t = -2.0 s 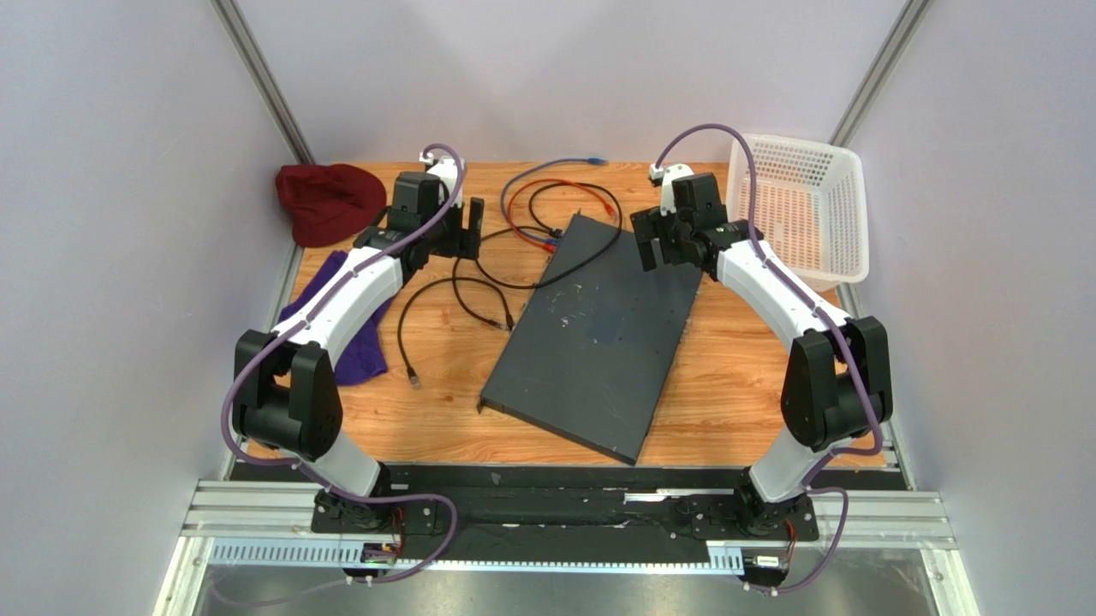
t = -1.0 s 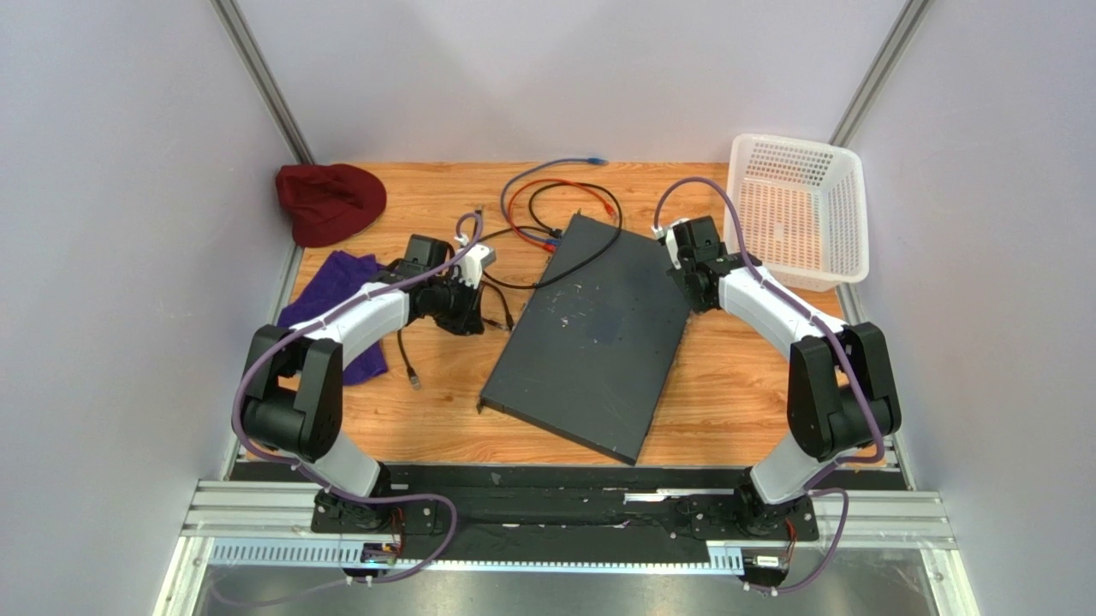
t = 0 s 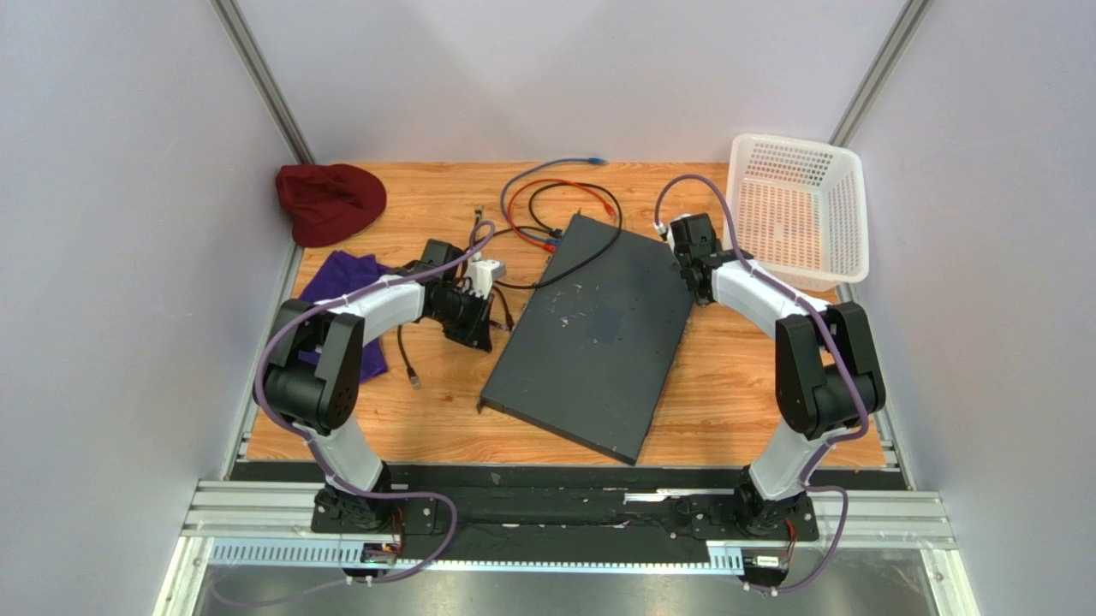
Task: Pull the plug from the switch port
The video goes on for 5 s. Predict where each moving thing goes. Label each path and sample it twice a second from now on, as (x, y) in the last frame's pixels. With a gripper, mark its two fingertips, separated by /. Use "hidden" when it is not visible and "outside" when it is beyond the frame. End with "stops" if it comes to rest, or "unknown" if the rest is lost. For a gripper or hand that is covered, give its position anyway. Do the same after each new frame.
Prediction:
dark grey network switch: (596, 335) (593, 335) (582, 337) (565, 343) (575, 344) (585, 344) stops
blue network cable: (538, 193) (535, 193) (519, 198) (474, 212) (462, 221) stops
red network cable: (548, 207) (545, 207) (527, 212) (485, 226) (478, 233) stops
long black network cable: (550, 238) (546, 239) (531, 243) (495, 255) (491, 262) stops
black network cable: (488, 269) (486, 270) (472, 277) (441, 299) (438, 311) (437, 318) stops
black network cable: (442, 315) (442, 315) (436, 318) (424, 331) stops
robot's left gripper: (491, 349)/(491, 349) (496, 364)/(496, 364) (495, 367)/(495, 367) (481, 384)/(481, 384) (488, 376)/(488, 376) (503, 313)/(505, 314) (490, 234)/(509, 237) (491, 241)/(500, 239) (474, 257)/(483, 255) stops
robot's right gripper: (716, 293)/(716, 293) (704, 284)/(704, 284) (689, 282)/(689, 282) (656, 271)/(657, 270) (651, 255)/(651, 254) (638, 228)/(641, 224) (608, 234)/(642, 211) (594, 260)/(622, 243) (539, 218)/(570, 204) (513, 243)/(544, 232) (508, 245)/(540, 231)

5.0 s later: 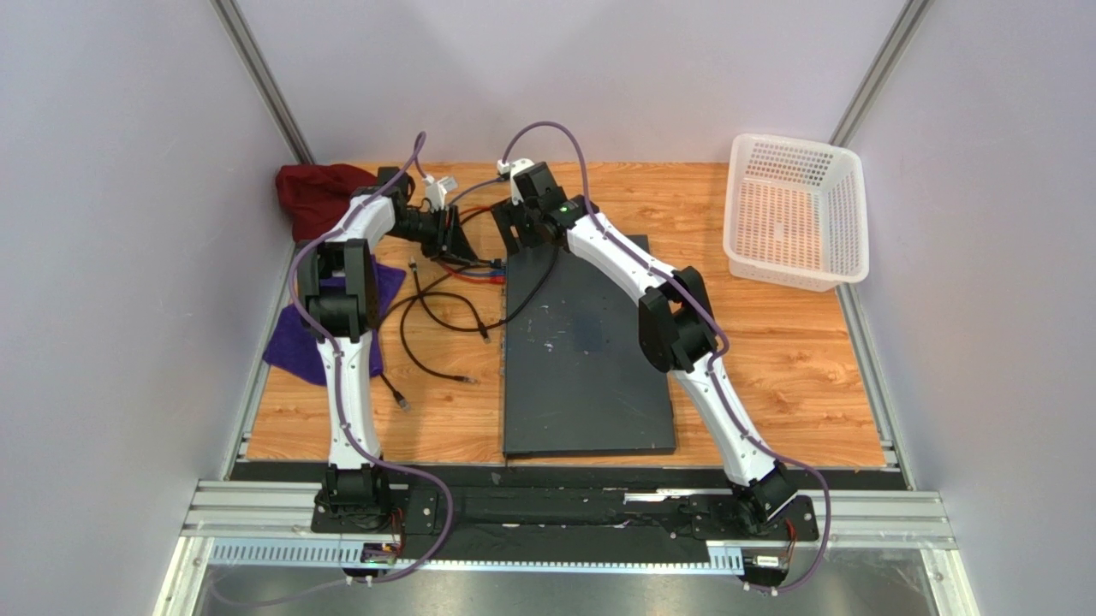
robot's right gripper: (508, 245)/(540, 231) (506, 251)/(538, 237) (502, 257)/(536, 241) (503, 263)/(536, 247) (508, 263)/(535, 250) stops

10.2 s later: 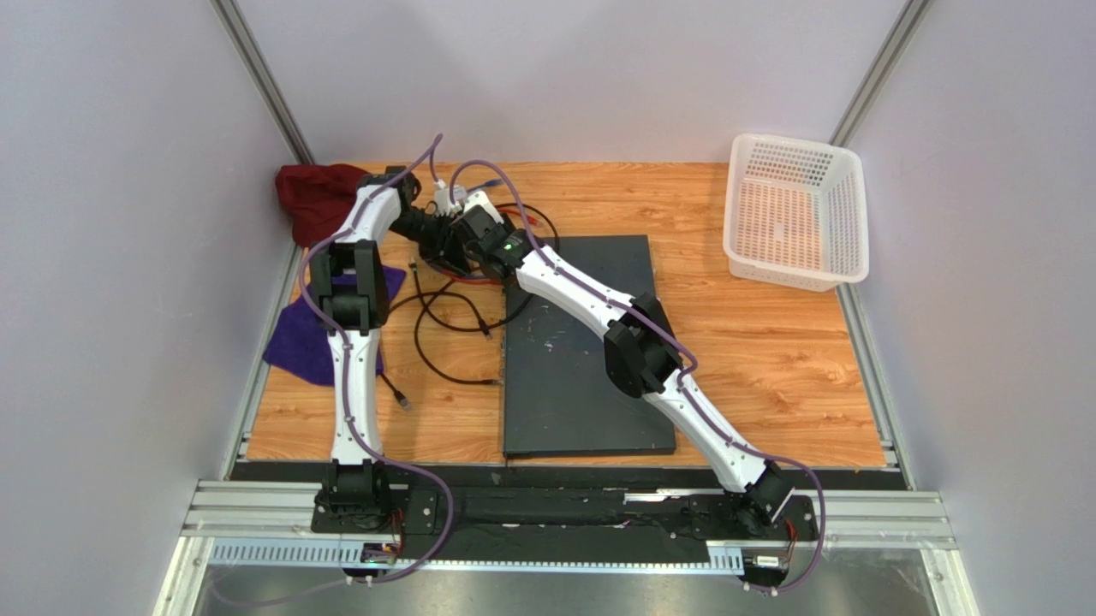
red network cable: (473, 241) (473, 241) (472, 241) (471, 240) (471, 240) (471, 240) (471, 240) (463, 245) (450, 251) stops
black network cable: (449, 323) (449, 323) (447, 323) (441, 316) (437, 322) (437, 322) (437, 322) (424, 329) (401, 330) (387, 314) (396, 318)
black network cable: (421, 332) (421, 332) (422, 330) (424, 322) (426, 323) (426, 323) (426, 323) (418, 328) (400, 331) (386, 326) (387, 329)
robot's left gripper: (467, 273)/(471, 272) (469, 273)/(470, 273) (463, 272)/(464, 272) (448, 248)/(448, 248) (446, 260)/(450, 261) (414, 265)/(424, 268) (414, 278)/(423, 280) (422, 281)/(422, 281) (358, 297)/(358, 297) (362, 279)/(363, 279) (374, 225)/(391, 226)
robot's right gripper: (510, 263)/(527, 253) (510, 263)/(527, 253) (510, 263)/(528, 254) (515, 260)/(543, 248) (591, 228)/(623, 218) (586, 221)/(619, 207) (588, 216)/(622, 201) (598, 213)/(632, 199) (599, 213)/(633, 199) (599, 216)/(632, 203) (595, 229)/(630, 213)

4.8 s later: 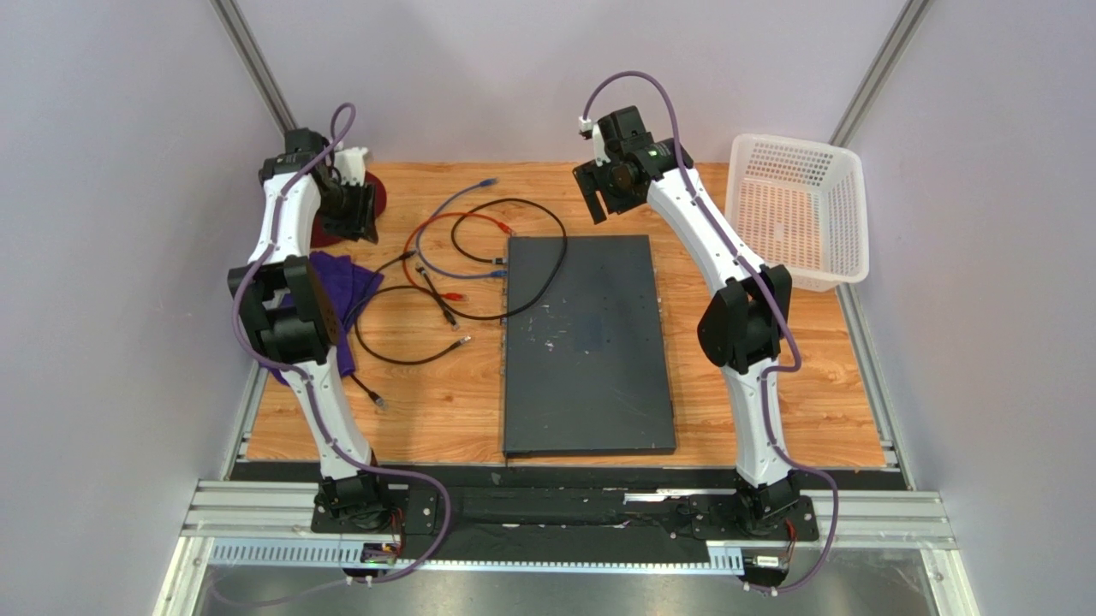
robot's left gripper: (361, 240)/(378, 241) (459, 218)/(473, 223) (476, 228)/(488, 229) (485, 225)/(495, 224) (487, 239)/(494, 235) (478, 264)/(486, 254) (479, 259)/(486, 247) (494, 260)/(500, 249) (506, 258)/(510, 249) (508, 259)/(511, 251) (515, 252)/(516, 246)
robot's right gripper: (599, 218)/(633, 204) (590, 275)/(621, 256) (578, 258)/(610, 238) (579, 290)/(605, 275) (579, 291)/(606, 275) (581, 290)/(609, 273) (581, 296)/(609, 278) stops

